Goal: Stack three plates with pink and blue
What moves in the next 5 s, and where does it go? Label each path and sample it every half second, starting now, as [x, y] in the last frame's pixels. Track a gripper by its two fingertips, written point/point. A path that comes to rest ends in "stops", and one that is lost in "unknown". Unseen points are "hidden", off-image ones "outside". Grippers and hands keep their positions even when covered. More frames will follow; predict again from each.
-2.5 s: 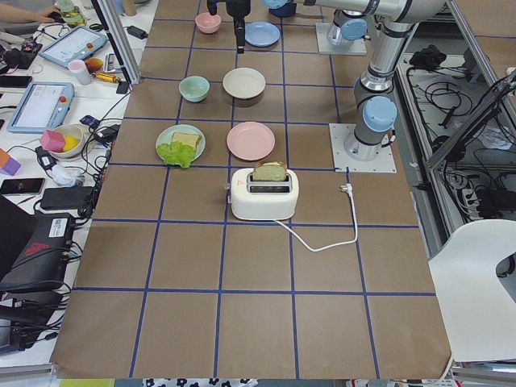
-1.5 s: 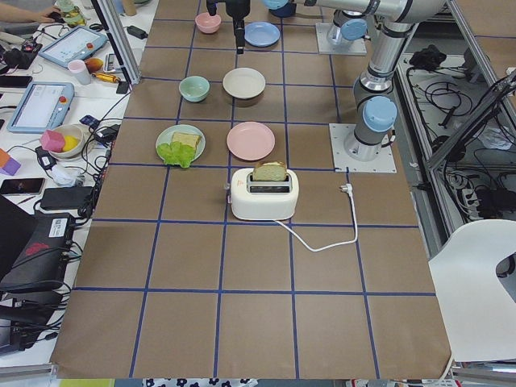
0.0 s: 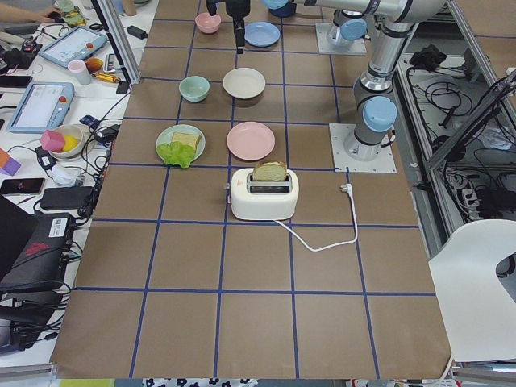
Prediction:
pink plate: [251, 140] [251, 140] [251, 140] [251, 140] [251, 140] [251, 140] [251, 140] [251, 140] [249, 139] [246, 137] [242, 115]
robot's left gripper: [240, 54]/[239, 38] [241, 54]/[239, 37] [241, 54]/[239, 37] [241, 54]/[239, 38] [241, 58]/[239, 42] [242, 89]/[240, 74] [248, 122]/[247, 108] [250, 130]/[250, 119] [249, 127]/[249, 126] [247, 118]/[247, 118] [242, 92]/[242, 92]
robot's right gripper: outside outside outside outside [253, 12]/[252, 5] [258, 21]/[256, 15] [260, 24]/[259, 19] [260, 25]/[259, 22] [261, 26]/[260, 24] [260, 25]/[260, 25] [258, 21]/[258, 21]

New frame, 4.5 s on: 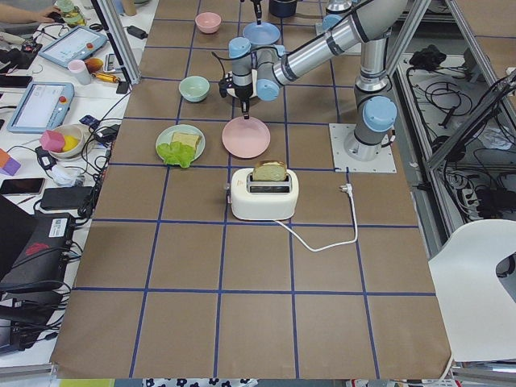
pink plate: [246, 137] [241, 113] [237, 89] [237, 78] [241, 79] stops
blue plate: [261, 34] [258, 30] [255, 25] [254, 23] [253, 22] [252, 22] [250, 22] [249, 22] [245, 31] [242, 44] [240, 55]
robot's left gripper: [246, 117]/[246, 116] [241, 90]/[241, 89] [236, 65]/[236, 64] [239, 63]/[239, 63] [244, 65]/[244, 65] [241, 64]/[242, 56] [231, 53]/[233, 40] [228, 43]/[229, 28] [242, 55]/[242, 39] [245, 62]/[245, 46] [245, 62]/[245, 46]
robot's right gripper: [260, 25]/[260, 25] [257, 21]/[257, 20] [254, 13]/[254, 12] [254, 11]/[254, 10] [254, 7]/[254, 7] [252, 6]/[252, 6] [250, 3]/[250, 3] [248, 7]/[248, 7] [247, 19]/[247, 19] [245, 34]/[245, 34] [245, 46]/[245, 45]

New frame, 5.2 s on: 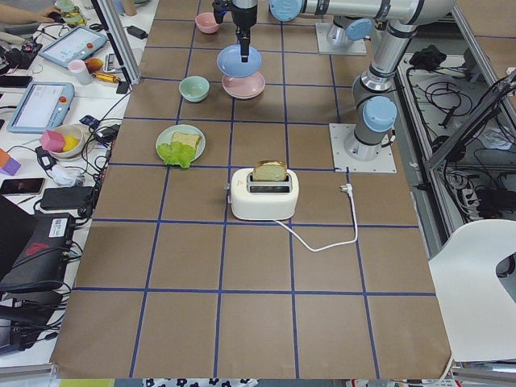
blue plate: [239, 60] [239, 66] [239, 72] [239, 75] [240, 76] [240, 77] [241, 77] stops
robot's right gripper: [245, 50]/[245, 50] [245, 59]/[245, 59] [245, 62]/[245, 61] [245, 63]/[246, 63] [246, 64]/[246, 64] [247, 64]/[247, 64] [248, 66]/[248, 65] [247, 66]/[248, 66] [244, 67]/[247, 61] [235, 59]/[240, 51] [228, 44]/[231, 35]

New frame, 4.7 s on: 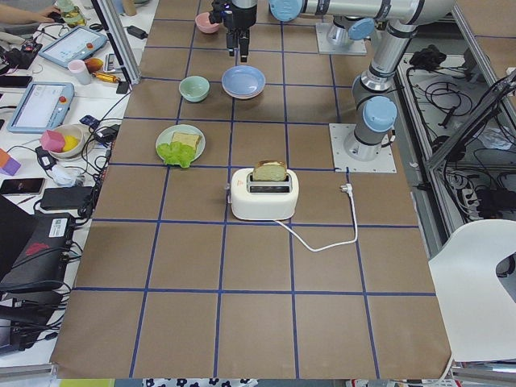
robot's right gripper: [232, 55]/[236, 47] [228, 36]/[230, 26] [234, 9]/outside outside outside outside outside stops

